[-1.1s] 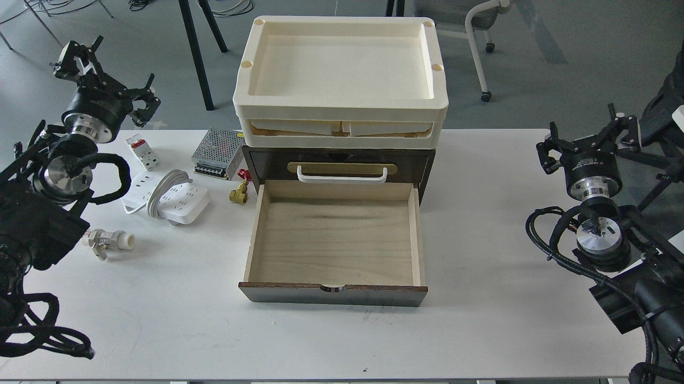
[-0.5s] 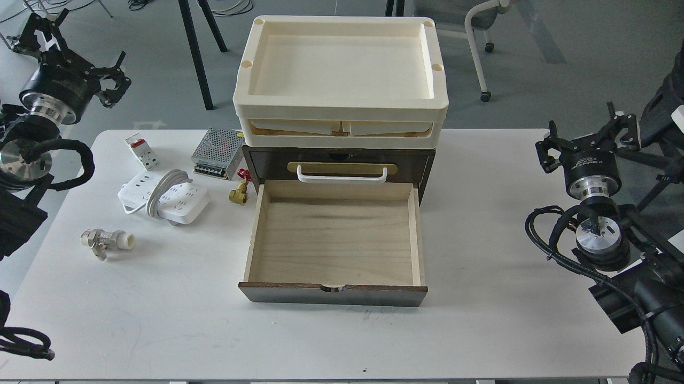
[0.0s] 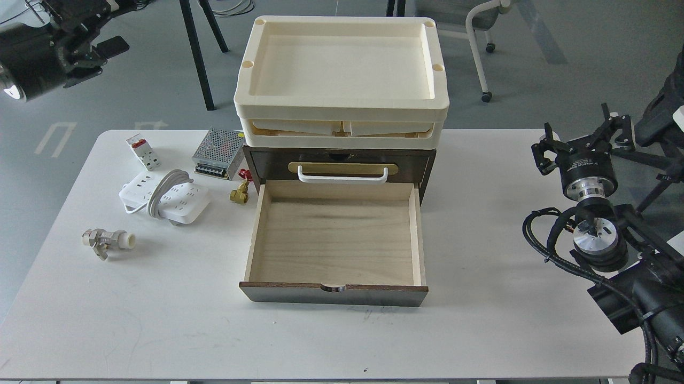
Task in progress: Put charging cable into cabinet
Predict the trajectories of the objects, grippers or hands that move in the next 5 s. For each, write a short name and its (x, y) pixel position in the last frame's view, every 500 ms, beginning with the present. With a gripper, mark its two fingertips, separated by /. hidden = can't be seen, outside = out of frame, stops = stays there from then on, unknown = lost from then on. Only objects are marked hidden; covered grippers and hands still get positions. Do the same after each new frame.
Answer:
white power strip with coiled cable: (165, 197) (165, 197) (165, 197) (165, 197) (165, 197) (167, 194) hidden hidden hidden hidden (495, 217)
robot's left gripper: (125, 10)/(122, 52) (164, 107)/(131, 114) (179, 154)/(145, 147) (177, 177)/(144, 169) (173, 188)/(147, 182) (169, 195)/(162, 194) (144, 156)/(139, 155) (18, 10)/(11, 10) outside outside (489, 213)/(487, 207)

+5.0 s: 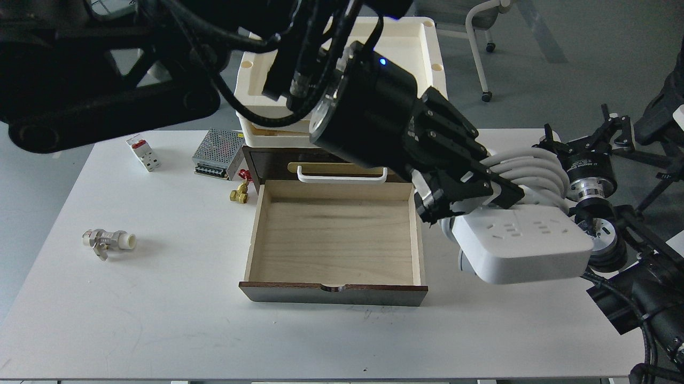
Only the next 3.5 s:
white power strip with coiled cable: (507, 213) (385, 252) (334, 228) (335, 231) (331, 247) stops
robot's left gripper: (498, 191)/(495, 185) (386, 250)/(385, 246) (333, 229)/(331, 225) (338, 234)/(333, 225) (358, 231)/(342, 203) (432, 8)/(418, 54) outside (34, 60)/(96, 85)

